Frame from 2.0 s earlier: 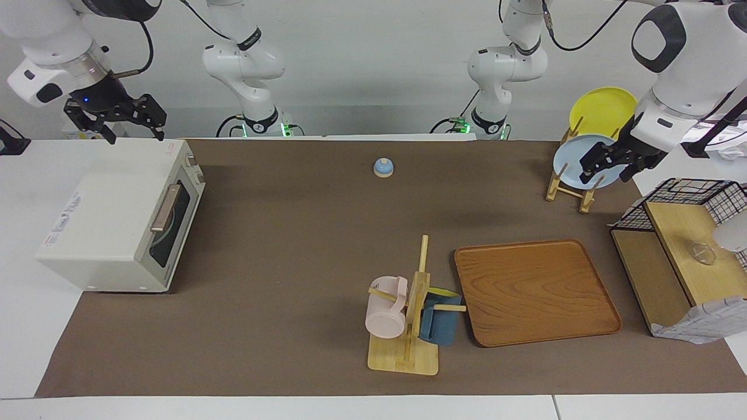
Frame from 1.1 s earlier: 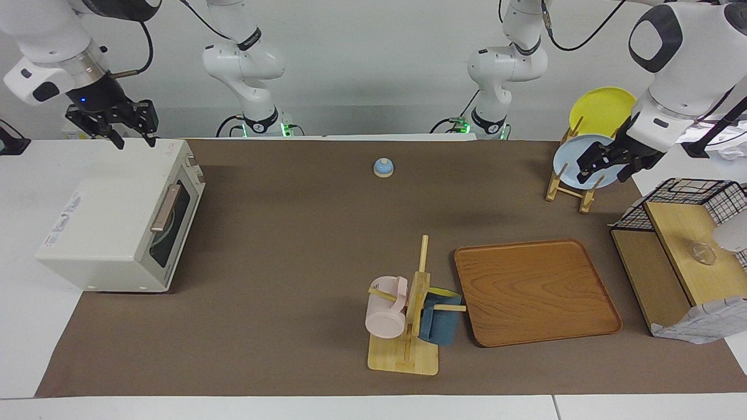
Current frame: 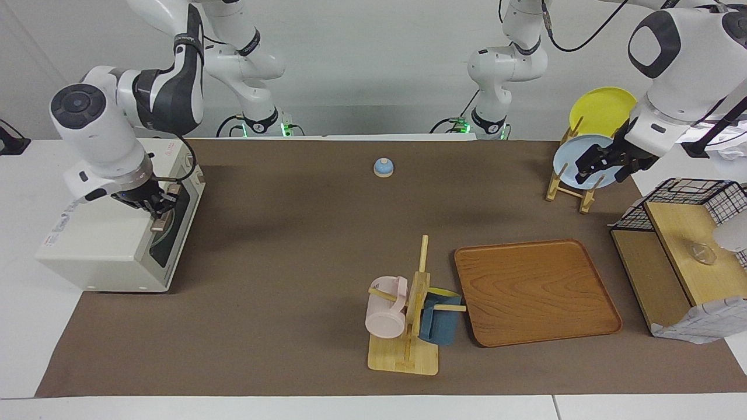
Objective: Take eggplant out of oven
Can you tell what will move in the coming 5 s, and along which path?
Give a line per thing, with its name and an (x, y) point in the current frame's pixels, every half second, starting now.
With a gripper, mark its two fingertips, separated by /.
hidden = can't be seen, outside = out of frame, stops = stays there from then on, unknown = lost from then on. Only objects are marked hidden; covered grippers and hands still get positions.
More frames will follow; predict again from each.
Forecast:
toaster oven door: (176, 222) (176, 222) (179, 222) (199, 227) (209, 236) stops
pale green plate: hidden hidden (160, 224) (161, 224) (168, 225) (173, 226) (173, 228) (173, 229) (173, 229) (170, 234) (215, 236)
dark eggplant: hidden hidden hidden hidden (155, 222) (159, 223) (159, 224) (158, 225) (158, 225) (156, 229) (199, 232)
robot's right gripper: (157, 215)/(158, 215) (162, 214)/(163, 214) (177, 215)/(177, 215) (220, 233)/(220, 233) (238, 251)/(238, 251) (248, 255)/(250, 256) (245, 243)/(259, 245) (206, 230)/(227, 234) (197, 230)/(218, 233) (202, 234)/(205, 234) (241, 230)/(243, 230)

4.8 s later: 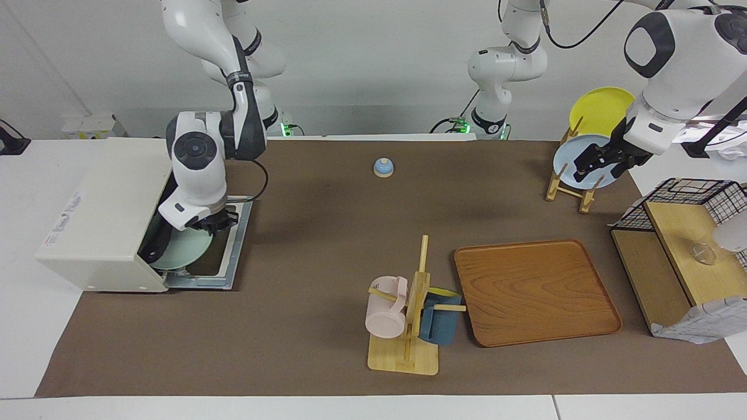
toaster oven door: (211, 241) (211, 241) (211, 241) (211, 241) (211, 241) (211, 241) (211, 241) (211, 241) (211, 241) (210, 239) (197, 225)
pale green plate: (180, 241) (263, 229) (369, 226) (382, 230) stops
dark eggplant: (162, 237) (249, 226) (355, 225) (368, 228) (373, 229) (373, 229) (373, 229) (378, 229) (426, 239) (498, 257) (537, 286)
robot's left gripper: (580, 179)/(615, 174) (588, 179)/(622, 173) (598, 180)/(630, 173) (599, 179)/(630, 171) (533, 194)/(566, 191) (403, 209)/(434, 207) (374, 227)/(403, 224) (373, 230)/(387, 228) (390, 231)/(399, 229) (495, 257)/(505, 253) (534, 282)/(547, 279)
robot's right gripper: (212, 234)/(214, 234) (300, 226)/(301, 226) (397, 225)/(398, 225) (416, 232)/(422, 233) (378, 228)/(391, 229) (287, 233)/(287, 233) (252, 244)/(253, 244) (251, 245)/(252, 245) (245, 245)/(245, 245) (243, 243)/(243, 243) (218, 225)/(220, 225)

